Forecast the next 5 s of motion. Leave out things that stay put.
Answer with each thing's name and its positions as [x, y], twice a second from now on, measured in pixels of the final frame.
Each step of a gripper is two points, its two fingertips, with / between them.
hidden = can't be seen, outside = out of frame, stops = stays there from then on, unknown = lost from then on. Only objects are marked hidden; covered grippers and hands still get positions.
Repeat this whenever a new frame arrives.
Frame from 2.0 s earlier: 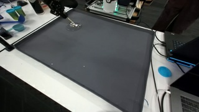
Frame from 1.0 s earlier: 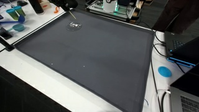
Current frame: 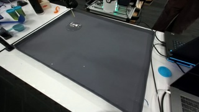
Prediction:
thin wooden stick: [72, 12] [72, 11] [72, 11] [71, 16] [68, 22] [68, 25] [68, 25] [68, 25] stops
gripper: [69, 8]/[70, 8] [69, 5]/[70, 6] [69, 6]/[71, 6] [68, 12]/[69, 13] [66, 19]/[67, 20] [65, 22]/[67, 23] [65, 23]/[67, 23] [65, 23]/[67, 23] [65, 21]/[67, 22] [65, 18]/[66, 19] [65, 19]/[66, 20]

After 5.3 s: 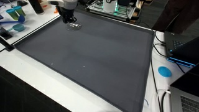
thin wooden stick: [68, 24] [69, 25] [70, 26] [73, 27] [73, 27] [73, 27] [72, 27] [68, 25] [63, 23] [60, 21] [60, 22]
gripper: [65, 21]/[66, 22] [64, 24]/[65, 25] [63, 22]/[64, 24] [63, 21]/[64, 22] [62, 21]/[64, 23] [64, 22]/[65, 23] [62, 21]/[64, 23] [60, 20]/[62, 22] [57, 19]/[59, 21] [56, 19]/[57, 19] [56, 19]/[57, 19]

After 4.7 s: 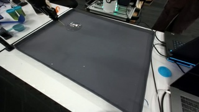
thin wooden stick: [60, 21] [60, 22] [62, 22] [64, 23] [66, 23] [67, 24] [68, 24] [69, 24] [68, 22] [67, 21] [67, 17]
gripper: [56, 19]/[57, 19] [56, 19]/[57, 19] [58, 20]/[59, 19] [61, 21]/[61, 20] [63, 22]/[64, 21] [64, 22]/[65, 21] [65, 22]/[65, 21] [65, 22]/[66, 21] [65, 20]/[66, 19] [63, 19]/[64, 18] [63, 13]/[64, 13]

